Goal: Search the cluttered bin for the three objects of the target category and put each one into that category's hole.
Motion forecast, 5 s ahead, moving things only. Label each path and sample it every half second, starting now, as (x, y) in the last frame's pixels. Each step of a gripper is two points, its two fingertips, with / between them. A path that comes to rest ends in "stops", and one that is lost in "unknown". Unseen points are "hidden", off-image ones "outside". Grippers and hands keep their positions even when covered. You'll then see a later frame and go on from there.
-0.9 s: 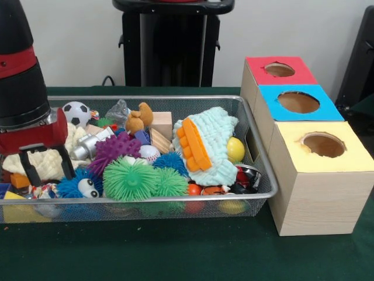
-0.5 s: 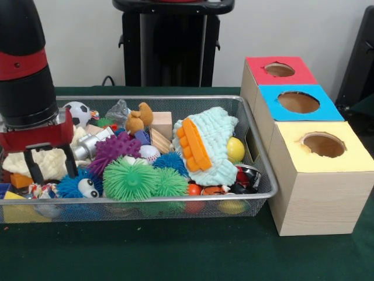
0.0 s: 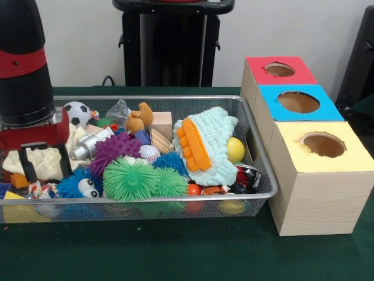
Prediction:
crumpled colourful wrapper: (46, 200) (46, 200) (46, 200) (46, 203) (46, 204) (46, 204) (47, 205) (47, 203) (45, 189) (30, 159) (9, 134)
gripper: (63, 178)/(37, 182) (43, 184)/(16, 188) (38, 191)/(13, 193) (43, 203)/(18, 206) (47, 208)/(22, 210) (46, 209)/(21, 211) (39, 210)/(28, 210) (34, 211)/(34, 211) (36, 192)/(36, 192) (13, 152)/(13, 152) outside

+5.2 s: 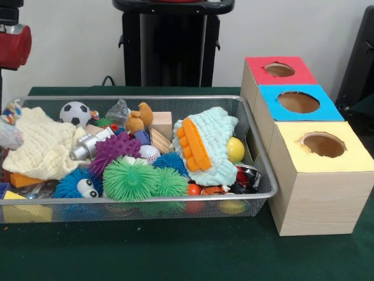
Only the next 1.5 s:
crumpled colourful wrapper: (6, 127) (43, 120) (67, 114) (91, 102)
gripper: outside (9, 112)/(9, 112) (50, 105)/(50, 105) (71, 92)/(71, 92)

